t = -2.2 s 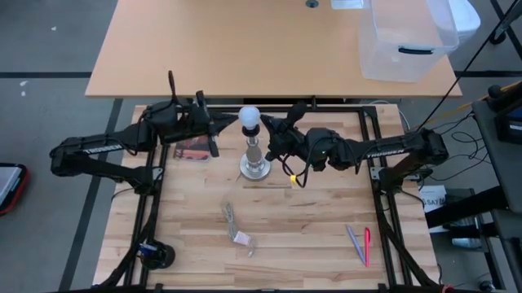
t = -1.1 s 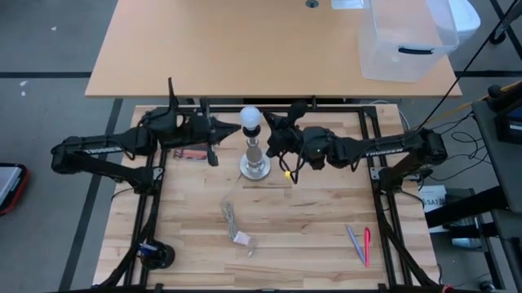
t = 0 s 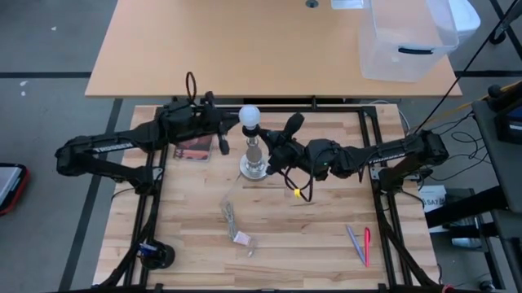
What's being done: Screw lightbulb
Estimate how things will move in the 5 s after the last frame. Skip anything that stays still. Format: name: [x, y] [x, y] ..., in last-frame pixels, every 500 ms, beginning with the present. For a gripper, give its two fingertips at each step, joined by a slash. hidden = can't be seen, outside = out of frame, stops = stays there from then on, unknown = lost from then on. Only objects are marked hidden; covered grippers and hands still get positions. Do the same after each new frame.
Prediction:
robot's left gripper: [244, 117]/[244, 117] [237, 116]/[237, 116] [241, 126]/[241, 126] [241, 118]/[241, 119] [244, 111]/[244, 111] [236, 116]/[236, 116] [233, 141]/[233, 141] [237, 143]/[237, 144] [240, 134]/[240, 136] [241, 132]/[244, 144] [250, 129]/[252, 142]
robot's right gripper: [258, 129]/[258, 129] [264, 121]/[264, 121] [262, 113]/[262, 113] [260, 121]/[260, 121] [257, 143]/[257, 143] [254, 152]/[254, 152] [267, 129]/[267, 129] [271, 112]/[271, 111] [272, 111]/[281, 100] [272, 127]/[283, 109] [269, 124]/[279, 106]

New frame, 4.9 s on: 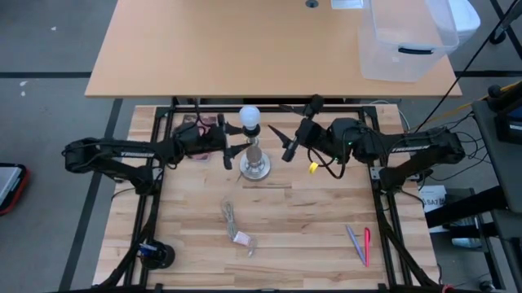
robot's left gripper: [249, 132]/[252, 145] [258, 129]/[259, 141] [259, 134]/[260, 140] [259, 135]/[260, 140] [259, 135]/[260, 140] [259, 135]/[260, 139] [259, 135]/[260, 139] [259, 137]/[260, 141] [260, 143]/[260, 147] stops
robot's right gripper: [269, 124]/[279, 106] [269, 122]/[279, 105] [267, 124]/[276, 107] [262, 125]/[271, 108] [251, 121]/[262, 104] [246, 120]/[259, 101] [242, 121]/[254, 101] [242, 123]/[250, 107] [241, 130]/[246, 113] [250, 133]/[247, 116] [259, 131]/[253, 114]

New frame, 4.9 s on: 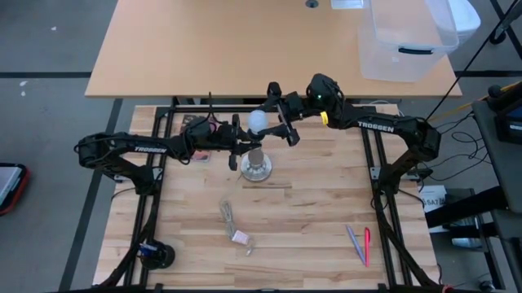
white lightbulb: [258, 122] [257, 128] [259, 126] [262, 125] [264, 124] [266, 120] [273, 121] [273, 120] [273, 119] [270, 119] [266, 122]
silver lamp base with black socket: [256, 155] [257, 161] [264, 163] [269, 163] [273, 162] [274, 160] stops
robot's left gripper: [260, 145]/[260, 149] [262, 149]/[261, 154] [270, 151]/[270, 155] [276, 152]/[275, 156] [276, 149]/[276, 153] [276, 141]/[276, 145] [279, 141]/[280, 145] [278, 137]/[279, 142] [278, 137]/[279, 141] [278, 137]/[279, 141] [279, 143]/[280, 147]
robot's right gripper: [259, 131]/[253, 114] [258, 135]/[251, 118] [258, 135]/[251, 119] [260, 132]/[254, 113] [266, 131]/[264, 108] [272, 137]/[274, 113] [268, 130]/[281, 109] [265, 128]/[284, 112] [262, 122]/[282, 109] [261, 121]/[276, 111] [257, 127]/[271, 114]

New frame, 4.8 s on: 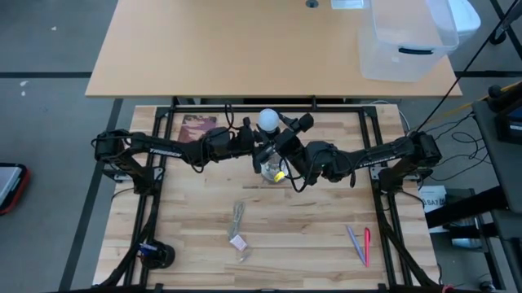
white lightbulb: [268, 120] [263, 125] [261, 133] [270, 133] [269, 134] [267, 131] [265, 125] [263, 119] stops
robot's right gripper: [258, 124]/[272, 112] [253, 134]/[264, 118] [255, 144]/[258, 125] [271, 145]/[264, 127] [273, 144]/[261, 129] [272, 141]/[258, 124] [284, 131]/[273, 107] [273, 126]/[278, 100] [260, 130]/[276, 109] [255, 128]/[274, 110] [253, 122]/[271, 107]

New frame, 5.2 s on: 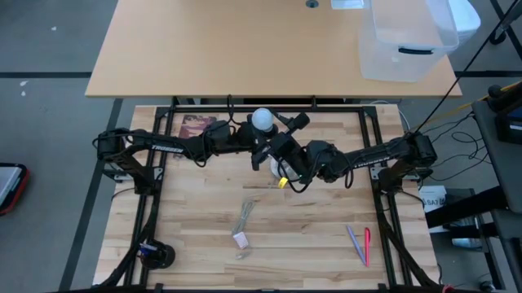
robot's right gripper: [254, 122]/[269, 108] [253, 128]/[265, 112] [258, 130]/[262, 110] [272, 132]/[265, 114] [264, 125]/[258, 107] [260, 129]/[257, 103] [260, 134]/[268, 106] [253, 128]/[272, 107] [245, 123]/[264, 107] [250, 118]/[264, 106] [251, 125]/[263, 109]

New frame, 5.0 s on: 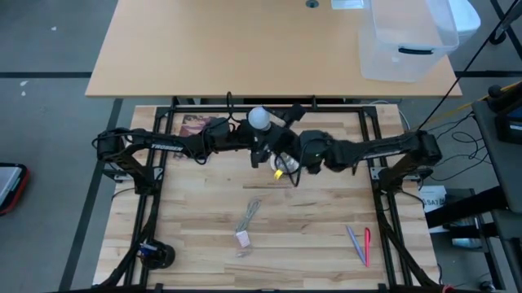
white lightbulb: [259, 119] [259, 121] [263, 122] [266, 129] [266, 132] [265, 127] [265, 124] [264, 123] [264, 124] stops
silver lamp base with black socket: [277, 149] [277, 149] [278, 150] [279, 157] stops
robot's left gripper: [278, 141]/[279, 145] [278, 141]/[279, 145] [279, 145]/[280, 149] [280, 150]/[280, 154] [280, 154]/[279, 158] [280, 150]/[280, 154] stops
robot's right gripper: [251, 125]/[263, 109] [254, 127]/[257, 108] [265, 132]/[259, 114] [272, 136]/[262, 119] [263, 143]/[253, 123] [265, 139]/[260, 112] [262, 128]/[273, 105] [254, 126]/[273, 109] [251, 125]/[267, 111] [253, 129]/[266, 115] [252, 134]/[259, 116]

